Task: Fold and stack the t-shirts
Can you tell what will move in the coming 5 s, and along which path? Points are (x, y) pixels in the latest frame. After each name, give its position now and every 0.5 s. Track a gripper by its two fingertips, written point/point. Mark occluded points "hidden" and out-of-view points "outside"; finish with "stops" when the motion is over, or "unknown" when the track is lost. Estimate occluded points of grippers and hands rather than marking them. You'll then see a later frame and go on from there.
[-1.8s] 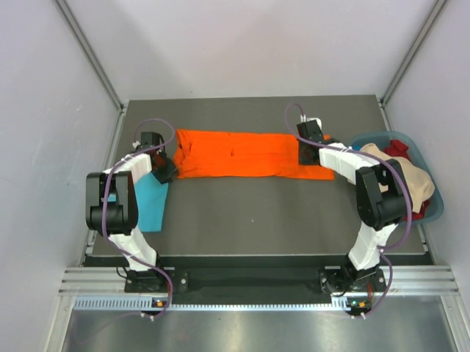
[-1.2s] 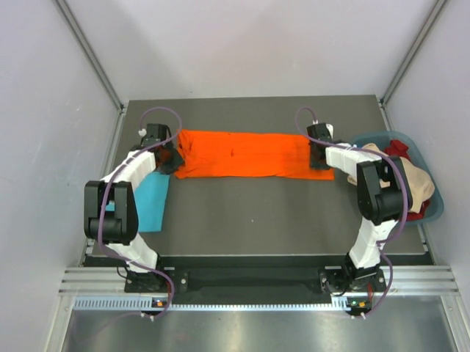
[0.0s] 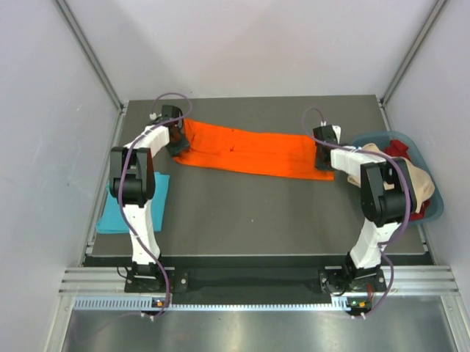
orange t-shirt: (253, 151) (251, 148) (250, 147) (250, 147) (250, 147) (250, 147) (250, 147) (247, 152) (242, 164) (237, 176) (236, 179)
robot's left gripper: (180, 155)/(186, 151) (179, 134)/(186, 130) (171, 126)/(179, 120) (238, 157)/(246, 153) (286, 191)/(294, 187) (298, 192)/(303, 186) (305, 191)/(308, 187) (296, 197)/(296, 197) (260, 231)/(260, 231) (232, 249)/(237, 244) (229, 253)/(239, 247)
robot's right gripper: (325, 169)/(327, 169) (323, 161)/(331, 163) (316, 147)/(340, 154) (327, 137)/(354, 144) (332, 145)/(358, 152) (336, 148)/(363, 155) (337, 149)/(364, 155) (335, 149)/(363, 155) (322, 158)/(348, 164) (295, 203)/(309, 204) (285, 218)/(296, 217)

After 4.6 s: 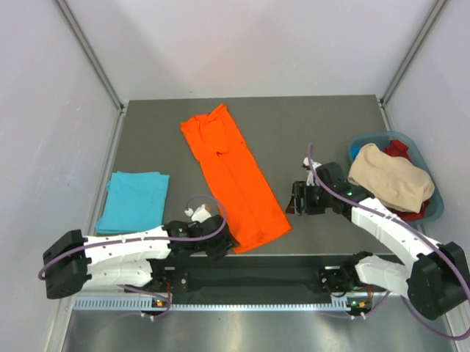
robot's left gripper: (227, 252)/(238, 245) (228, 252)/(238, 247) (231, 247)/(235, 245) (232, 246)/(232, 246) (231, 249)/(231, 249) (225, 256)/(230, 253) (191, 183)/(198, 177) (182, 144)/(188, 137) (182, 137)/(186, 131) (182, 127)/(185, 124) (188, 112)/(188, 112)
robot's right gripper: (287, 211)/(300, 210) (286, 220)/(295, 219) (286, 225)/(294, 224) (290, 226)/(290, 226) (292, 230)/(292, 230) (292, 228)/(293, 228) (280, 203)/(288, 203) (254, 152)/(261, 150) (255, 154)/(261, 152) (255, 155)/(261, 154) (254, 160)/(259, 159)

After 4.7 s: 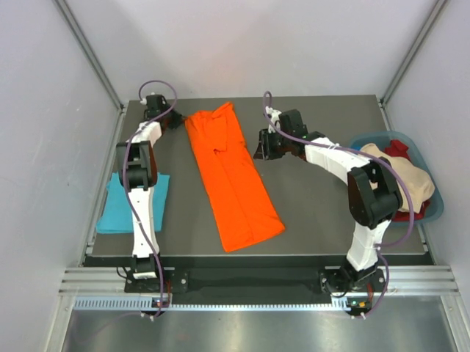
robot's left gripper: (185, 118)/(185, 118) (190, 111)/(191, 109) (173, 121)/(180, 112) (207, 186)/(218, 182) (207, 229)/(217, 225) (215, 244)/(220, 241) (213, 249)/(213, 249) (205, 253)/(214, 250) (202, 253)/(210, 249) (203, 250)/(211, 246) (204, 247)/(212, 243)
robot's right gripper: (254, 157)/(259, 156) (254, 160)/(260, 160) (271, 190)/(281, 189) (276, 220)/(285, 219) (271, 220)/(278, 220) (272, 225)/(274, 225) (271, 240)/(271, 240) (268, 241)/(272, 242) (271, 240)/(277, 241) (268, 236)/(275, 236) (268, 238)/(274, 238)

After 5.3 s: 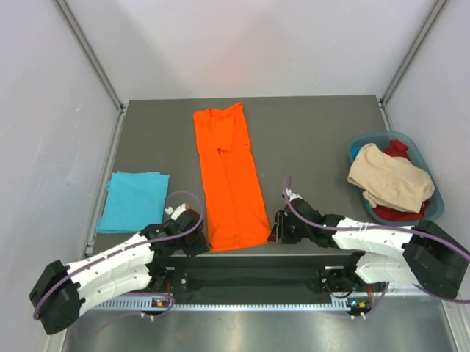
orange t-shirt: (231, 177) (230, 179) (230, 180) (230, 180) (229, 170) (227, 160) (227, 154) (226, 151) stops
robot's left gripper: (208, 249)/(211, 247) (209, 249)/(209, 249) (205, 252)/(205, 252) (209, 248)/(209, 248) (206, 230)/(206, 230) (203, 185)/(203, 185) (199, 159)/(199, 159) (200, 155)/(200, 155) (200, 155)/(200, 155) (194, 154)/(198, 151) (205, 158)/(206, 157)
robot's right gripper: (269, 238)/(274, 238) (271, 241)/(271, 241) (268, 244)/(268, 244) (268, 241)/(268, 241) (262, 223)/(262, 223) (251, 179)/(251, 179) (249, 157)/(249, 157) (251, 152)/(251, 152) (252, 152)/(252, 152) (247, 147)/(252, 147) (251, 152)/(253, 152)

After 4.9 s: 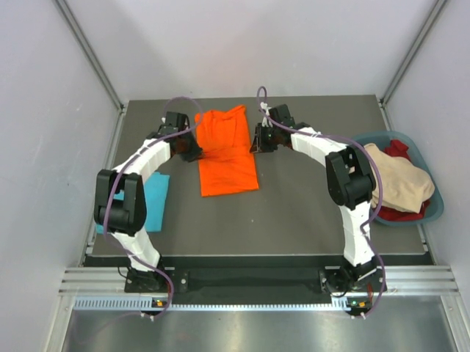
orange t-shirt: (226, 150) (226, 150) (226, 150) (226, 150) (226, 150) (225, 151) (229, 158) (233, 165) (236, 172) stops
robot's left gripper: (203, 157)/(204, 156) (208, 158)/(209, 157) (200, 149)/(201, 149) (185, 156)/(191, 152) (196, 194)/(203, 190) (202, 194)/(202, 194) (202, 195)/(202, 195) (205, 207)/(205, 207) (202, 215)/(205, 215) (211, 206)/(214, 205) (209, 216)/(212, 214)
robot's right gripper: (251, 152)/(253, 152) (251, 153)/(255, 153) (257, 174)/(265, 174) (255, 183)/(261, 182) (256, 187)/(261, 186) (254, 186)/(258, 185) (257, 191)/(257, 191) (265, 210)/(265, 210) (265, 217)/(270, 216) (261, 204)/(263, 204) (262, 212)/(264, 212)

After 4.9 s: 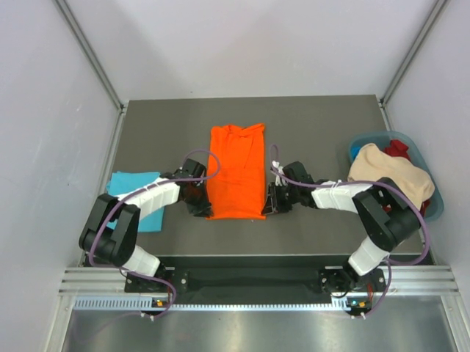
robot's left gripper: (209, 216)/(212, 215) (208, 208)/(211, 207) (211, 212)/(214, 211) (207, 206)/(210, 205) (213, 178)/(216, 176) (210, 171)/(212, 169) (205, 170)/(211, 167) (197, 185)/(207, 181) (199, 219)/(208, 214) stops
robot's right gripper: (263, 213)/(264, 213) (266, 211)/(267, 211) (246, 212)/(246, 212) (257, 209)/(258, 209) (257, 171)/(259, 171) (263, 168)/(264, 168) (265, 165)/(271, 165) (265, 189)/(281, 191) (261, 208)/(274, 213) (260, 212)/(269, 216) (260, 214)/(266, 217)

